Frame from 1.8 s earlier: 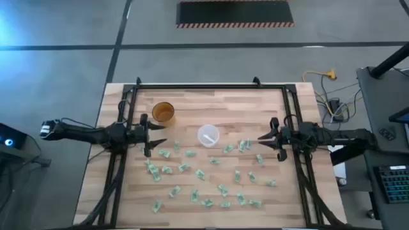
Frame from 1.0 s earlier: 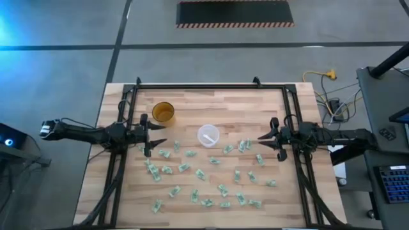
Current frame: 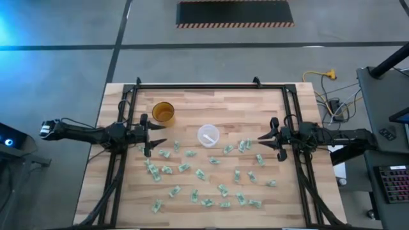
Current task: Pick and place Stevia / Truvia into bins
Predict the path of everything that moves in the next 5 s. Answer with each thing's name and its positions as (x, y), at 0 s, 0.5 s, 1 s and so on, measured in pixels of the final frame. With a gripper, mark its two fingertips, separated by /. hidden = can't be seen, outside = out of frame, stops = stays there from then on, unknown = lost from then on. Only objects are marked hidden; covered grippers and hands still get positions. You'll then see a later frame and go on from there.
robot's left gripper: (167, 129)/(168, 139) (167, 129)/(168, 139) (167, 129)/(168, 139) (165, 125)/(166, 134) (164, 122)/(165, 132) (167, 128)/(167, 137) (173, 133)/(174, 142) (178, 136)/(179, 145) (182, 144)/(181, 153) (190, 147)/(189, 154) (190, 149)/(190, 155)

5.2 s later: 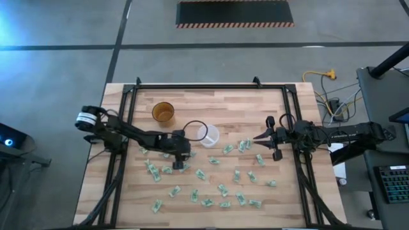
green sweetener packet: (190, 153) (190, 153) (190, 150) (198, 141) (205, 135) (206, 138) stops
robot's left gripper: (190, 149)/(190, 155) (190, 150)/(190, 152) (189, 146)/(189, 146) (193, 133)/(193, 133) (204, 133)/(204, 133) (205, 132)/(205, 136) (199, 139)/(199, 146) (188, 151)/(189, 158) stops
robot's right gripper: (253, 142)/(253, 139) (253, 142)/(253, 139) (253, 142)/(253, 139) (252, 143)/(251, 141) (252, 143)/(251, 141) (252, 143)/(251, 141) (246, 150)/(246, 148) (235, 152)/(235, 150) (230, 152)/(228, 147) (230, 152)/(229, 145) (231, 148)/(231, 148)

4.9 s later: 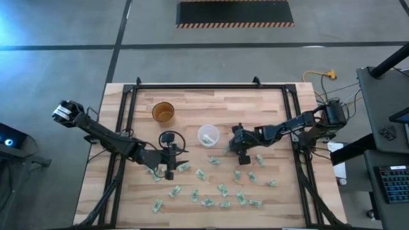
green sweetener packet: (228, 149) (221, 144) (215, 138) (208, 133) (208, 137) stops
robot's left gripper: (188, 152)/(188, 160) (188, 153)/(188, 160) (188, 153)/(189, 160) (188, 153)/(188, 160) (181, 148)/(182, 155) (175, 141)/(178, 147) (175, 140)/(178, 145) (175, 142)/(178, 147) (175, 146)/(178, 150) (177, 150)/(177, 150) (189, 142)/(189, 143)
robot's right gripper: (230, 149)/(230, 147) (230, 148)/(230, 148) (220, 139)/(220, 139) (212, 133)/(212, 133) (216, 136)/(216, 131) (227, 143)/(227, 138) (229, 144)/(228, 140) stops

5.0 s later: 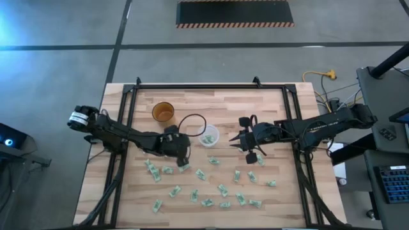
green sweetener packet: hidden hidden hidden hidden (248, 144) (248, 144) (248, 144) (248, 144) (245, 139) (235, 137) (223, 135)
robot's left gripper: (189, 142)/(189, 143) (202, 133)/(203, 134) (205, 131)/(206, 133) (200, 138)/(201, 144) (196, 149)/(197, 156) (196, 149)/(197, 156) (196, 149)/(197, 156) (196, 150)/(196, 157) (194, 150)/(195, 157) (188, 149)/(189, 155) (183, 148)/(184, 154)
robot's right gripper: (230, 144)/(230, 142) (231, 145)/(230, 142) (232, 145)/(231, 143) (241, 150)/(241, 148) (249, 142)/(250, 139) (249, 143)/(250, 137) (248, 143)/(251, 138) (249, 142)/(251, 139) (244, 138)/(244, 138) (226, 129)/(226, 129) (212, 135)/(212, 134)

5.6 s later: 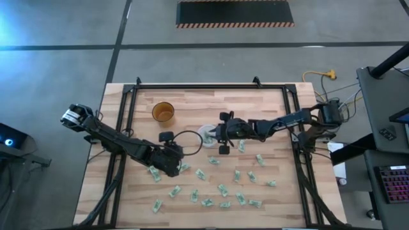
green sweetener packet: (184, 167) (184, 167) (184, 167) (184, 167) (184, 167) (185, 167) (187, 161) (199, 144) (207, 132) (208, 135) (209, 136)
robot's left gripper: (182, 148)/(183, 154) (182, 159)/(183, 166) (182, 162)/(183, 168) (181, 166)/(182, 171) (181, 168)/(181, 169) (181, 168)/(181, 168) (189, 156)/(189, 156) (198, 137)/(198, 137) (203, 131)/(203, 131) (203, 128)/(204, 134) (201, 141)/(201, 147)
robot's right gripper: (209, 136)/(209, 132) (220, 144)/(219, 138) (233, 148)/(232, 142) (238, 146)/(237, 140) (239, 146)/(238, 141) (239, 146)/(238, 141) (238, 146)/(238, 141) (239, 145)/(238, 141) (239, 145)/(238, 141) (242, 148)/(242, 145) (243, 149)/(243, 146)

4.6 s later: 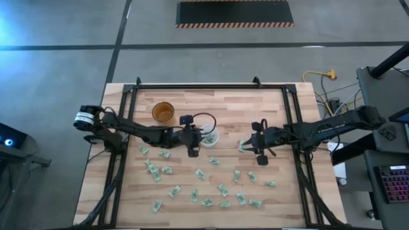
green sweetener packet: (242, 146) (242, 146) (242, 146) (242, 146) (231, 143) (220, 139) (212, 136) (208, 136) stops
robot's left gripper: (203, 130)/(204, 136) (200, 143)/(200, 150) (198, 149)/(197, 156) (197, 149)/(197, 156) (197, 149)/(197, 156) (192, 149)/(192, 156) (191, 149)/(191, 156) (189, 150)/(189, 156) (172, 151)/(173, 158) (166, 153)/(167, 159) (166, 150)/(166, 156)
robot's right gripper: (244, 149)/(243, 146) (242, 150)/(242, 147) (241, 151)/(240, 148) (242, 149)/(241, 148) (237, 147)/(237, 147) (222, 142)/(222, 142) (212, 138)/(212, 138) (214, 137)/(214, 133) (224, 145)/(224, 139) (232, 151)/(231, 145) (231, 150)/(231, 146)

